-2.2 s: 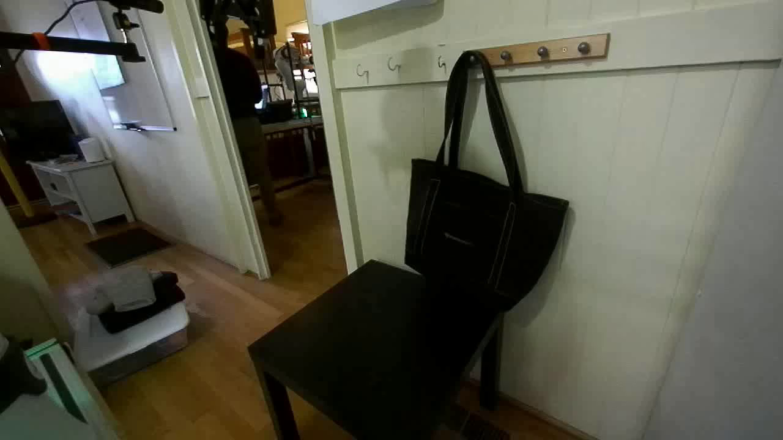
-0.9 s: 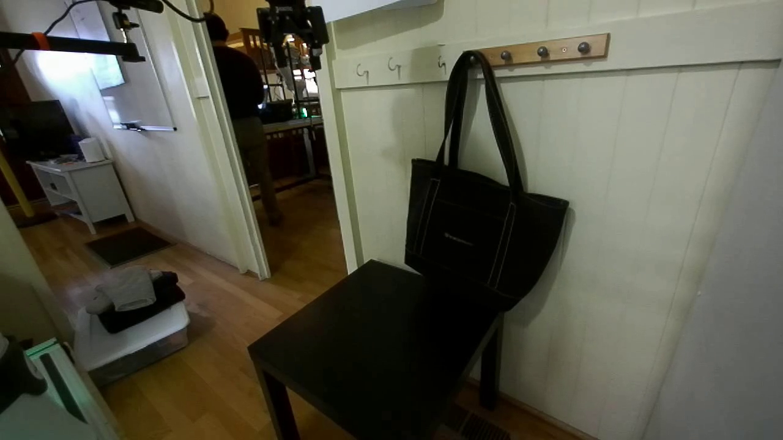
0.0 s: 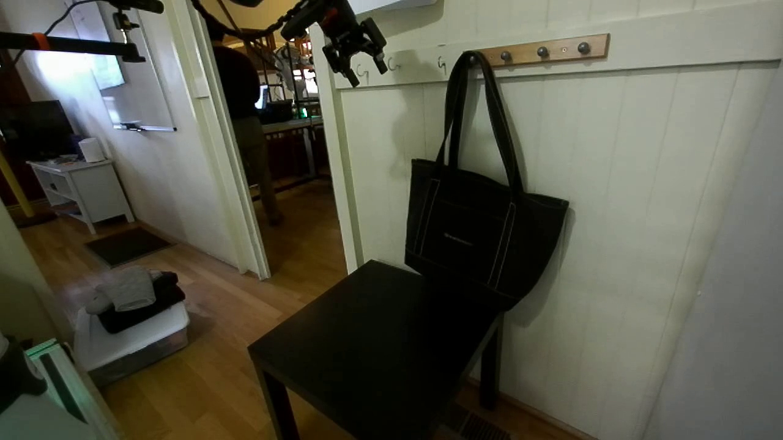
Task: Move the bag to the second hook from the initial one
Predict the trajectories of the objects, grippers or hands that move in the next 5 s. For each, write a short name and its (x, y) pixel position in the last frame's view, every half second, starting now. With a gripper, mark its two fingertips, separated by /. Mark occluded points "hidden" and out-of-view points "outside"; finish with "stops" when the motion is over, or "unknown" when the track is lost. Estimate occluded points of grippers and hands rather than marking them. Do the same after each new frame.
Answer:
gripper: (385, 71)/(359, 84) (391, 66)/(366, 78) (402, 62)/(379, 76) (429, 71)/(409, 82) (441, 77)/(423, 86) (449, 83)/(431, 92) (461, 82)/(443, 91) (467, 81)/(450, 90) (469, 87)/(461, 91) stops

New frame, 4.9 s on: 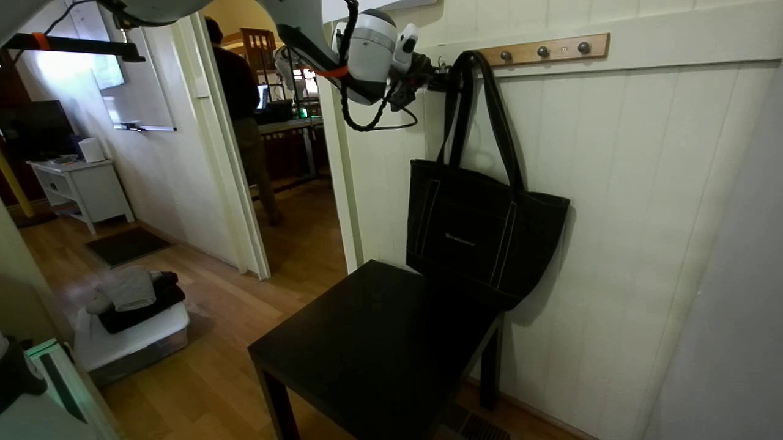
black tote bag: (481, 220) (480, 220) (480, 220) (481, 220) (480, 219) (480, 215) (481, 208) (480, 206) (479, 209) (478, 211) (473, 204)
gripper: (470, 87)/(468, 89) (474, 81)/(463, 88) (474, 82)/(462, 90) (474, 85)/(467, 89) (470, 86)/(468, 87) (467, 80)/(466, 80) (471, 60)/(470, 61) (477, 53)/(476, 54) (480, 62)/(478, 63) (480, 66)/(478, 67) (486, 60)/(483, 61)

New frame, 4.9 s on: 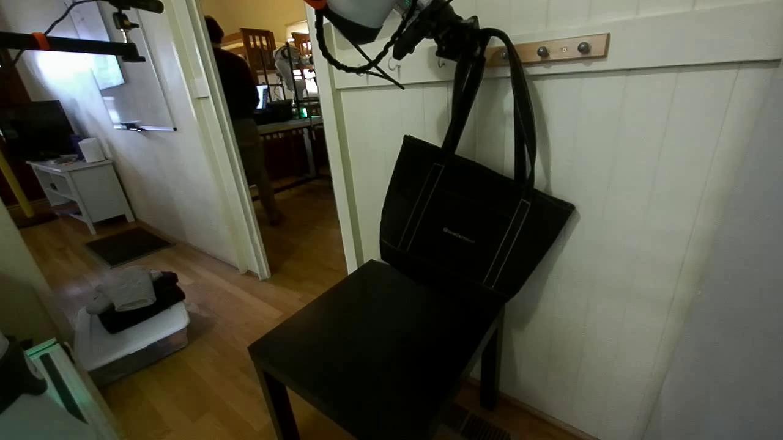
black tote bag: (471, 204) (482, 204) (481, 208) (481, 209) (482, 211) (483, 211) (495, 215) (512, 225) stops
gripper: (484, 61)/(482, 63) (491, 61)/(489, 63) (486, 68)/(484, 69) (492, 75)/(489, 76) (496, 71)/(494, 72) (490, 77)/(487, 78) (492, 81)/(489, 83) (494, 78)/(476, 89) (487, 81)/(460, 99) (478, 80)/(452, 96) (463, 78)/(439, 90)

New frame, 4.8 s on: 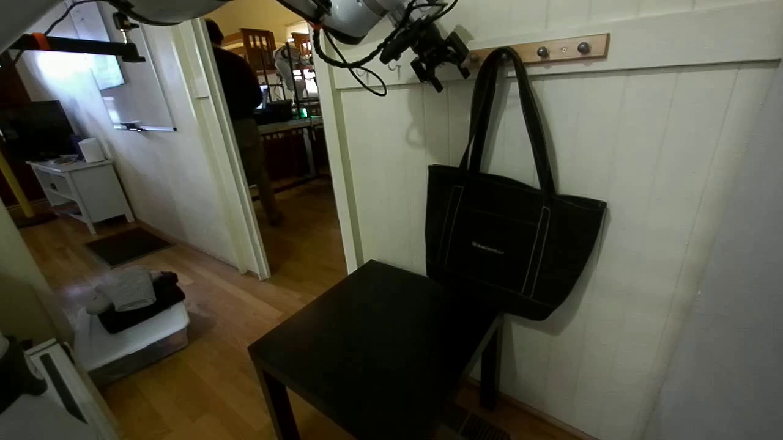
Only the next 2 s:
gripper: (469, 75)/(444, 89) (461, 80)/(438, 92) (469, 67)/(448, 84) (448, 74)/(431, 91) (428, 82)/(413, 99)

